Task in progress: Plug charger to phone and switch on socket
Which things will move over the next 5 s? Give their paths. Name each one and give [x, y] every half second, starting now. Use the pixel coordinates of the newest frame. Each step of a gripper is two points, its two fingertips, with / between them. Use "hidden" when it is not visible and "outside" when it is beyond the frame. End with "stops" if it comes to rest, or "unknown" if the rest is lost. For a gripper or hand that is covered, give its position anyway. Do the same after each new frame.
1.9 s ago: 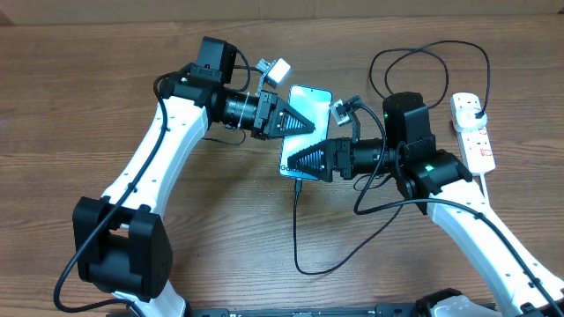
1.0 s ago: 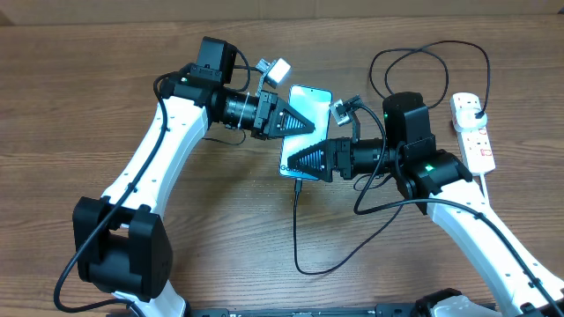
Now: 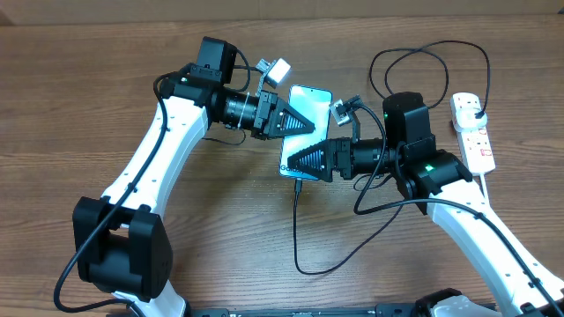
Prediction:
blue-screen smartphone: [305, 133] [305, 133] [305, 133] [306, 129] [306, 124] [305, 123] [310, 130] [308, 135] [302, 139] [296, 143] [289, 147]
black charging cable plug: [298, 187] [298, 187] [298, 187] [298, 183] [299, 179] [297, 178] [302, 181] [299, 179] [293, 181] [286, 183] [279, 186]
robot's left gripper: [312, 127]/[312, 127] [312, 127]/[312, 127] [312, 127]/[312, 127] [313, 123]/[313, 123] [313, 120]/[313, 120] [313, 116]/[314, 116] [301, 113]/[313, 111] [239, 116]/[264, 104] [200, 125]/[236, 116] stops
robot's right gripper: [291, 163]/[305, 157] [291, 163]/[305, 157] [291, 164]/[306, 159] [293, 162]/[304, 156] [296, 157]/[300, 154] [298, 152]/[298, 152] [302, 157]/[302, 157] [305, 156]/[305, 156] [289, 164]/[289, 164] [284, 170]/[285, 170] [283, 167]/[284, 167]

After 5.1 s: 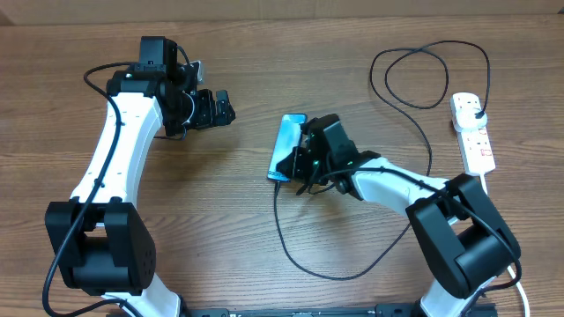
blue-screen smartphone: [287, 148] [282, 151] [277, 153] [271, 156] stops
black charging cable plug: [278, 187] [273, 188] [269, 190] [264, 192] stops
robot's right gripper: [279, 168]/[279, 168] [272, 169]/[276, 170] [267, 167]/[283, 171] [261, 161]/[290, 172] [293, 173]/[326, 191] [367, 154]/[404, 175] [454, 138]/[489, 167] [489, 131]/[518, 163] [487, 131]/[514, 161] [484, 132]/[511, 163] [482, 133]/[509, 164]

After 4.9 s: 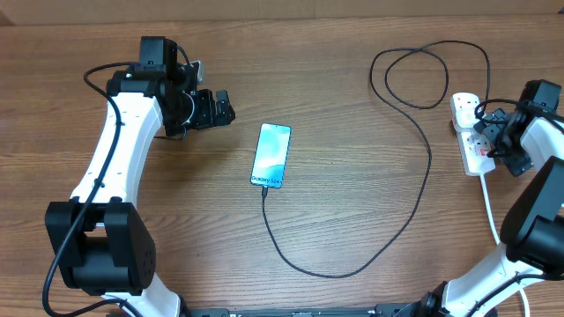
robot's left gripper: [196, 125]/[233, 116] [196, 125]/[233, 116] [196, 125]/[233, 116] [196, 125]/[233, 116] [196, 125]/[233, 116] [196, 125]/[233, 116] [209, 115]/[250, 112] [202, 107]/[245, 111] [230, 128]/[266, 136] [219, 160]/[254, 169] [197, 182]/[232, 184]

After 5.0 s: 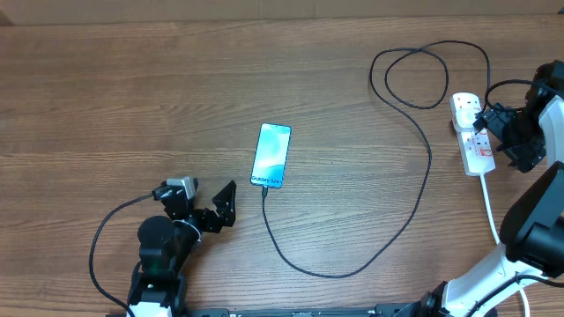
robot's left gripper: [197, 182]/[232, 184] [180, 194]/[217, 190] [161, 186]/[206, 187] [156, 184]/[205, 189] stops
robot's right gripper: [479, 133]/[512, 163] [479, 133]/[512, 163] [479, 133]/[512, 163] [479, 133]/[512, 163] [479, 133]/[512, 163] [479, 133]/[512, 163] [479, 104]/[516, 135] [496, 86]/[538, 119] [494, 85]/[537, 118] [461, 87]/[509, 114] [426, 172]/[470, 195]

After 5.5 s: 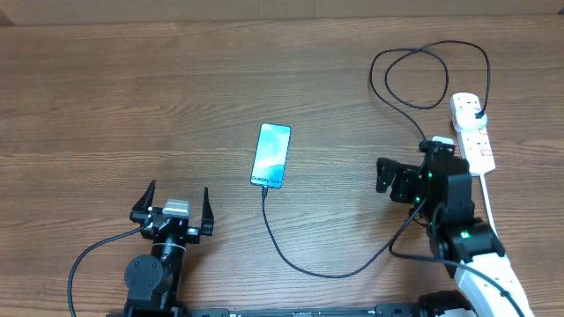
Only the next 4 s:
robot's right gripper: [381, 162]/[421, 168] [370, 181]/[408, 178] [371, 194]/[409, 188] [379, 186]/[420, 177] stops

